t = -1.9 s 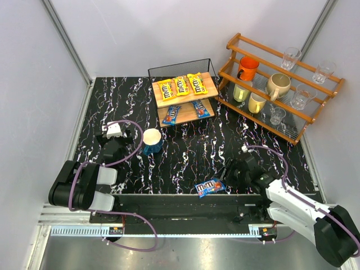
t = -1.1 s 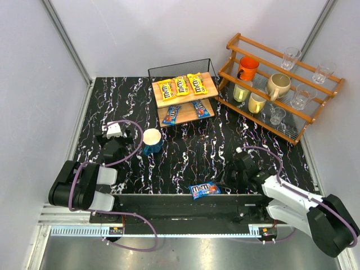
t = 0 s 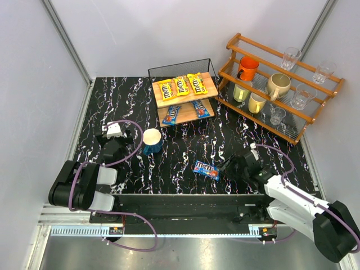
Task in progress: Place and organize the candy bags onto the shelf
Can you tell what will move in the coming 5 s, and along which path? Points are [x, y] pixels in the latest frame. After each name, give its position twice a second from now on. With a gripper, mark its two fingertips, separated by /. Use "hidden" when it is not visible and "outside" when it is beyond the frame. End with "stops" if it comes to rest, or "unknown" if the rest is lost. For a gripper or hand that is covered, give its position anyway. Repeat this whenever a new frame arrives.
blue M&M's candy bag: [206, 170] [206, 169] [204, 169] [200, 167] [200, 166] [200, 164] [197, 145] [188, 122] [190, 112] [190, 108] [188, 108]
right gripper: [221, 173]/[217, 167] [221, 176]/[217, 170] [218, 175]/[214, 168] [214, 173]/[210, 167] [212, 172]/[210, 168] [212, 169]/[209, 165] [208, 149]/[206, 145] [199, 127]/[197, 123] [198, 118]/[196, 115] [195, 114]/[195, 111] [191, 113]/[192, 110]

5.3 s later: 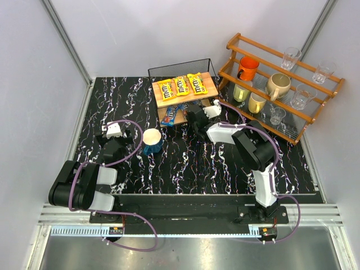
right gripper: [187, 114]/[189, 111] [186, 114]/[189, 112] [189, 117]/[193, 113] [182, 127]/[186, 121] [173, 133]/[177, 126] [169, 132]/[173, 125] [169, 128]/[173, 122] [172, 127]/[176, 121] [177, 131]/[181, 124] [195, 136]/[200, 128] [216, 140]/[222, 133]

